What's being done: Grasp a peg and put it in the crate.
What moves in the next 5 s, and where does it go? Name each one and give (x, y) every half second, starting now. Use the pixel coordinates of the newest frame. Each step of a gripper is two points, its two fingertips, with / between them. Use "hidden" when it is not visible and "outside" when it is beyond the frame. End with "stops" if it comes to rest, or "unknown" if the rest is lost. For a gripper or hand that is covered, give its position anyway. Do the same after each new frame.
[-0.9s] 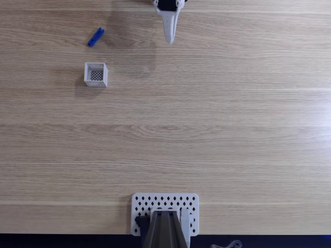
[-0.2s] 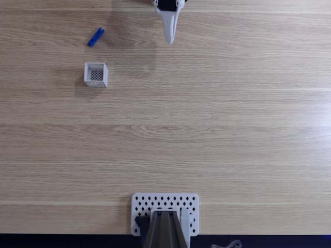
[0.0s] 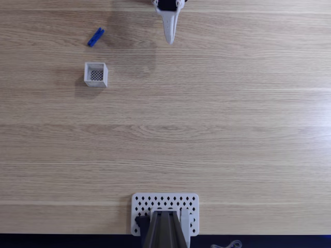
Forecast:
blue clothes peg: (96, 37) (96, 37) (96, 37) (96, 37) (95, 36) (90, 38) (81, 48) (72, 57) (88, 70) (93, 74) (94, 77)
gripper: (171, 40)/(171, 40) (168, 42)/(168, 42) (129, 43)/(129, 43) (96, 36)/(96, 36) (93, 35)/(97, 38) (94, 33)/(97, 37) (91, 34)/(93, 36) (76, 57)/(78, 58) (91, 69)/(93, 71) (93, 70)/(95, 72) (91, 69)/(93, 70)

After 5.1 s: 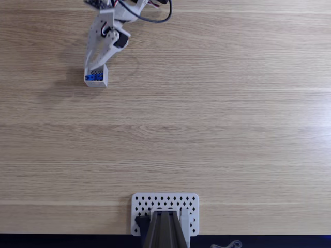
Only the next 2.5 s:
gripper: (91, 67)/(91, 67) (135, 56)/(135, 56) (170, 48)/(170, 48) (171, 42)/(171, 42) stops

